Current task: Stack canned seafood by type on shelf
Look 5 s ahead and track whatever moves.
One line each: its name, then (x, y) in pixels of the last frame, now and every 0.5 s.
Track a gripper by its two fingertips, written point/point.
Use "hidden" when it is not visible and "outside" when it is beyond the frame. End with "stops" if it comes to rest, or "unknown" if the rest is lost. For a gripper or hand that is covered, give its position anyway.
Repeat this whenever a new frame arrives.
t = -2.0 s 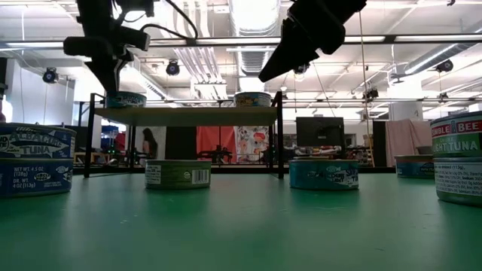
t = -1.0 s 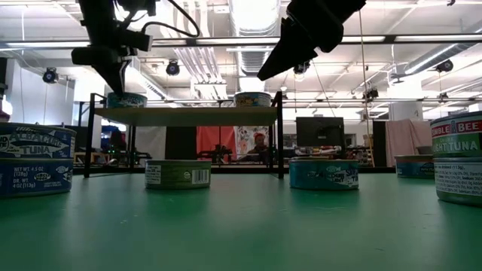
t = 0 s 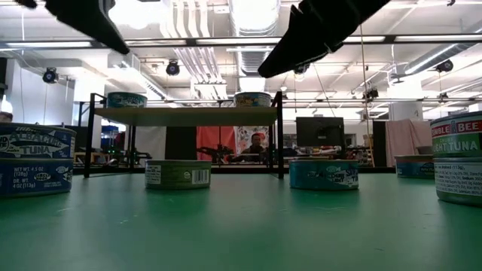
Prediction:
blue albacore tuna can: (29, 142) (29, 142) (29, 142) (29, 142) (29, 142) (29, 142) (31, 141) (38, 139) (41, 139) (40, 139) (41, 134)
blue albacore tuna can: (26, 177) (26, 177) (26, 177) (26, 177) (26, 177) (26, 177) (29, 178) (37, 179) stops
robot's left gripper: (128, 54)/(128, 54) (121, 87)/(121, 87) (75, 84)/(75, 84) outside outside outside outside (3, 126)/(3, 126) (17, 108)/(17, 108) outside outside
robot's right gripper: (261, 75)/(264, 76) (265, 84)/(270, 86) (263, 72)/(266, 76) (245, 43)/(249, 53) (202, 52)/(211, 61) (163, 41)/(178, 52) (169, 55)/(184, 64) (175, 68)/(189, 75) (177, 71)/(192, 80) (124, 72)/(143, 93) (86, 90)/(114, 107)

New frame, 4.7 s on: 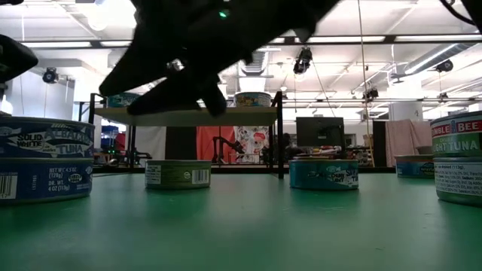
blue albacore tuna can: (39, 139) (42, 132) (44, 125) (44, 126) (44, 129) (38, 136) (46, 137) (54, 135) (43, 135) (37, 137) (38, 137)
robot's left gripper: outside outside outside outside outside outside outside outside outside (8, 106)/(8, 106) (0, 126)/(0, 126)
robot's right gripper: (107, 89)/(130, 106) (81, 85)/(115, 107) (74, 77)/(114, 112) (68, 66)/(107, 108) (64, 62)/(108, 108) (63, 92)/(106, 130) (56, 94)/(100, 133) (55, 93)/(97, 131) (66, 105)/(104, 137) (63, 104)/(106, 140) (72, 112)/(115, 150)

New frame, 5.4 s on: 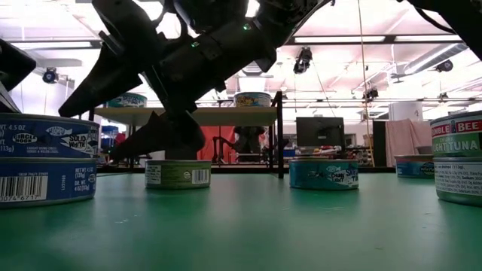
blue albacore tuna can: (41, 136) (46, 137) (50, 135) (69, 136) (79, 134) (78, 128) (76, 124) (74, 120) stops
blue albacore tuna can: (39, 181) (44, 181) (48, 182) (56, 182) stops
robot's left gripper: (1, 143)/(1, 143) (17, 132)/(17, 132) (35, 115)/(35, 115) (46, 84)/(46, 84) (50, 82)/(50, 82) (53, 75)/(53, 75) (55, 79)/(55, 79) (50, 81)/(42, 72) (27, 79)/outside (42, 105)/(27, 70) (62, 111)/(51, 80)
robot's right gripper: (70, 111)/(112, 151) (80, 129)/(101, 149) (88, 135)/(88, 135) (97, 123)/(97, 124) (100, 106)/(100, 106) (102, 88)/(102, 88) (98, 81)/(98, 81) (94, 72)/(94, 72) (95, 72)/(95, 72) (92, 67)/(92, 67) (94, 68)/(94, 68)

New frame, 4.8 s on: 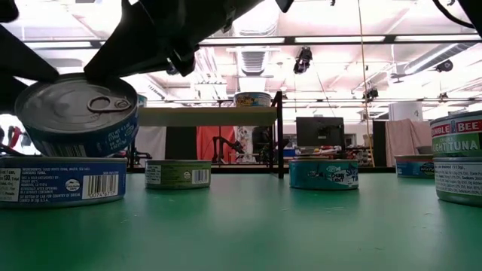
blue albacore tuna can: (77, 118) (76, 117) (66, 107) (64, 109) (66, 110) (67, 110) (69, 110) (77, 106) (113, 81) (175, 56) (197, 48)
robot's left gripper: (61, 111)/(52, 80) (67, 116)/(54, 89) (76, 106)/(51, 69) (71, 98)/(58, 80) (72, 99)/(59, 82) (73, 101)/(58, 85) (73, 102)/(58, 87) (78, 102)/(63, 85) (85, 60)/(64, 38) outside outside
robot's right gripper: (94, 68)/(94, 68) (92, 66)/(92, 66) (85, 56)/(85, 56) (83, 53)/(83, 53) (118, 32)/(119, 33) (128, 62)/(142, 85) (96, 71)/(115, 100) (101, 86)/(110, 99) (144, 55)/(150, 70) (196, 31)/(201, 46) (205, 37)/(209, 48)

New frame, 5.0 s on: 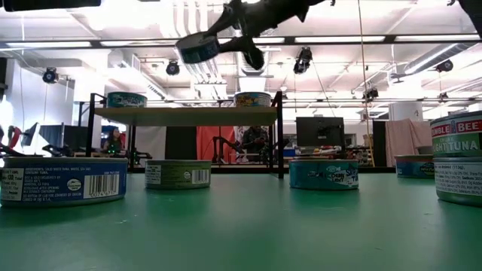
blue albacore tuna can: (197, 48) (189, 59) (185, 77) (192, 84) (194, 92) (195, 96) (195, 96) (195, 99) (193, 100) stops
robot's right gripper: (205, 37)/(209, 48) (195, 50)/(200, 60) (191, 66)/(196, 76) (197, 74)/(202, 83) (199, 80)/(205, 89) (200, 89)/(206, 97) (200, 89)/(206, 99) (199, 89)/(208, 102) (198, 87)/(210, 104) (201, 77)/(212, 94) (204, 81)/(204, 81)

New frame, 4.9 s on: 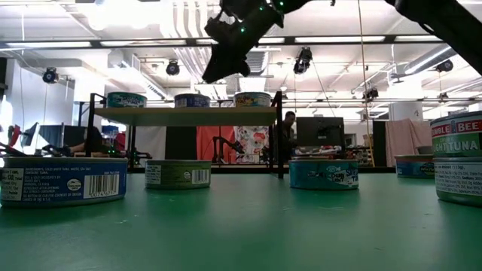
robot's right gripper: (204, 79)/(206, 81) (202, 89)/(202, 89) (197, 92)/(197, 92) (200, 89)/(200, 89) (194, 93)/(194, 93) (200, 101)/(200, 101) (203, 97)/(203, 97) (187, 84)/(187, 84) (179, 85)/(179, 85) (182, 96)/(182, 96) (189, 100)/(189, 100)

